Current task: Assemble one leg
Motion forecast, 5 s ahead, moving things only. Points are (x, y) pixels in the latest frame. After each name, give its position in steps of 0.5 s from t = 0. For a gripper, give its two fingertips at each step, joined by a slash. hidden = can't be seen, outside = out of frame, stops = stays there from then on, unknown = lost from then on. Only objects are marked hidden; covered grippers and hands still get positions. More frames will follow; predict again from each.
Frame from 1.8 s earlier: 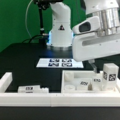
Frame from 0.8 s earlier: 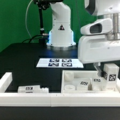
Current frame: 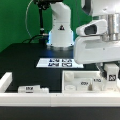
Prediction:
white table leg with tags: (84, 86) (86, 86) (87, 86) stops
gripper: (105, 77)/(118, 76) (108, 76)/(118, 76) (109, 76)/(116, 78) (109, 75)/(118, 78) (103, 74)/outside (103, 76)/outside (109, 75)/(119, 74) (108, 74)/(118, 75) (107, 74)/(113, 77) (102, 73)/outside (100, 75)/outside

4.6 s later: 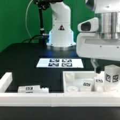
gripper: (100, 74)/outside (100, 75)/outside (109, 76)/outside (110, 76)/outside (108, 76)/(117, 78) (109, 76)/(115, 78) (101, 74)/outside (102, 75)/outside (105, 75)/(119, 75) (107, 75)/(117, 76) (109, 74)/(116, 77)

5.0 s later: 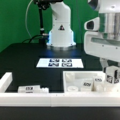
gripper: (109, 74)/(116, 77) (109, 74)/(115, 77) (111, 74)/(112, 77) (107, 73)/(118, 78) (105, 74)/outside (101, 76)/outside (107, 76)/(117, 77) (108, 74)/(114, 77) (112, 74)/(112, 78) (111, 74)/(111, 78) (108, 64)/(110, 70)

